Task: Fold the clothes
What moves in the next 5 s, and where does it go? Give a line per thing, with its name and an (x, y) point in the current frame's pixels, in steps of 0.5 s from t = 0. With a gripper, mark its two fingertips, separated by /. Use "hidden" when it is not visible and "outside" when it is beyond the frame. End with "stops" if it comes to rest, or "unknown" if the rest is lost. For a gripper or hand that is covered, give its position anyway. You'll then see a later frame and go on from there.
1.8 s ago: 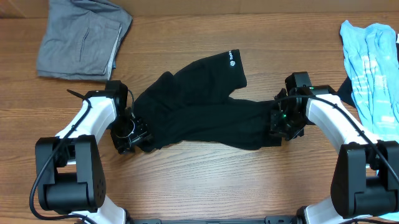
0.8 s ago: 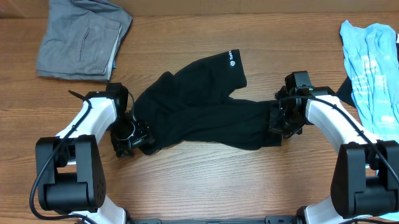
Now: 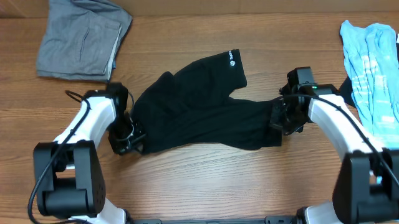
black t-shirt: (201, 110) (211, 99) (209, 138) (226, 55) (233, 57) (223, 80) (230, 65) (237, 51) (224, 57) (226, 81) (238, 90)
robot's left gripper: (141, 151)/(141, 151) (124, 113)/(124, 113) (81, 80)/(81, 80) (133, 1)/(133, 1) (154, 42)/(155, 42) (141, 66)/(142, 66) (125, 67)/(125, 67) outside (143, 35)/(143, 35) (157, 102)/(157, 102) (161, 120)/(161, 120)
robot's right gripper: (271, 125)/(271, 125) (309, 100)/(309, 100) (343, 69)/(343, 69) (346, 12)/(347, 12) (323, 55)/(323, 55) (323, 76)/(323, 76) (343, 70)/(343, 70) (342, 17)/(342, 17) (321, 64)/(321, 64) (308, 117)/(308, 117) (313, 143)/(313, 143)

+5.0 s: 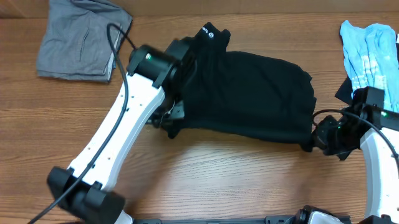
black t-shirt: (238, 90) (231, 100) (229, 108) (230, 110) (231, 111) stops
robot's left gripper: (161, 120)/(161, 120) (159, 159)/(159, 159) (153, 162)/(177, 160) (164, 149)/(184, 147) (171, 151)/(171, 151) (171, 157)/(171, 157) (169, 156)/(169, 156) (151, 159)/(151, 159) (145, 146)/(147, 145) stops
robot's right gripper: (313, 143)/(313, 143) (317, 144)/(317, 145) (318, 148)/(328, 162) (318, 137)/(332, 154) (311, 117)/(311, 117) (308, 117)/(308, 117) (316, 121)/(316, 121) (328, 111)/(328, 111) (319, 78)/(320, 79) (314, 85)/(314, 85) (318, 88)/(318, 88)

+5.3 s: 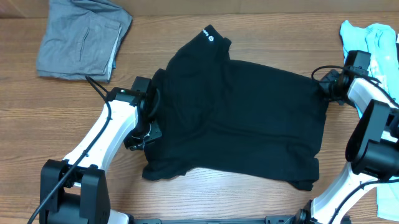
black t-shirt: (230, 114) (230, 114) (230, 114) (230, 114) (225, 112) (218, 104) (218, 100) stops
robot's left gripper: (145, 146)/(147, 145) (146, 142)/(149, 141) (155, 116)/(181, 113) (175, 105)/(175, 105) (152, 98)/(152, 98) (143, 94)/(148, 92) (136, 87)/(149, 82) (154, 125)/(171, 123) (167, 154)/(168, 154) (148, 158)/(148, 158) (141, 152)/(141, 152)
robot's right gripper: (328, 90)/(329, 90) (351, 65)/(354, 68) (286, 77)/(313, 93) (286, 117)/(286, 117) (282, 131)/(282, 131) (280, 102)/(280, 102) (306, 97)/(306, 97) (294, 127)/(294, 127) (276, 138)/(292, 149) (277, 135)/(301, 150) (305, 110)/(318, 121)

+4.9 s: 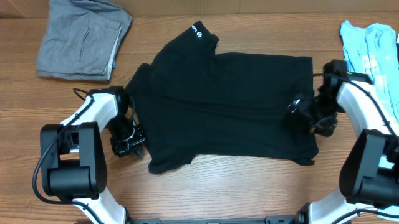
robot's left gripper: (141, 156)/(141, 156) (149, 144)/(168, 138) (164, 152)/(165, 152) (156, 158)/(156, 158) (150, 167)/(150, 167) (139, 156)/(155, 151) (135, 168)/(165, 159) (143, 177)/(172, 168) (145, 174)/(172, 165) (152, 171)/(163, 168) (157, 174)/(157, 174)
robot's right gripper: (292, 114)/(315, 130) (310, 109)/(310, 109) (306, 116)/(306, 116) (311, 121)/(311, 121) (315, 127)/(315, 127) (325, 115)/(342, 133) (296, 138)/(319, 157) (288, 151)/(309, 170) (283, 161)/(301, 178) (286, 166)/(293, 173) (290, 172)/(290, 172)

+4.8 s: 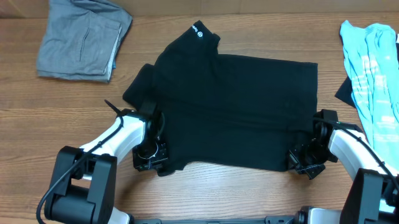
black t-shirt: (222, 106) (224, 103) (226, 97) (226, 93) stops
robot's left gripper: (159, 169)/(159, 169) (155, 168)/(156, 168) (164, 129)/(164, 129) (164, 111)/(164, 111) (152, 111)/(179, 104) (165, 108)/(191, 100) (173, 104)/(194, 96) (185, 92)/(189, 90) (180, 81)/(195, 74) (187, 110)/(205, 103) (188, 104)/(198, 100)
robot's right gripper: (288, 170)/(289, 170) (295, 172)/(295, 172) (295, 144)/(296, 144) (297, 124)/(297, 124) (289, 108)/(303, 129) (273, 93)/(290, 115) (270, 101)/(288, 122) (272, 106)/(292, 126) (272, 108)/(293, 128) (274, 108)/(294, 128) (275, 110)/(296, 129)

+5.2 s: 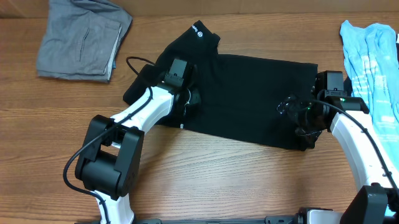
black t-shirt: (226, 91) (225, 91) (225, 91) (217, 94) (204, 100) stops
robot's left gripper: (192, 96)/(193, 96) (169, 103)/(195, 94) (163, 115)/(181, 111) (143, 126)/(163, 118) (125, 141)/(144, 130) (123, 120)/(149, 106) (149, 52)/(177, 44) (178, 53)/(204, 53) (183, 50)/(197, 51) (187, 50)/(187, 50) (185, 54)/(185, 54)
robot's right gripper: (277, 110)/(298, 130) (277, 112)/(299, 131) (289, 136)/(295, 141) (290, 145)/(290, 145) (306, 135)/(306, 135) (285, 109)/(303, 123) (277, 72)/(296, 91) (275, 83)/(294, 103) (273, 85)/(292, 104) (285, 63)/(305, 78) (286, 67)/(306, 75)

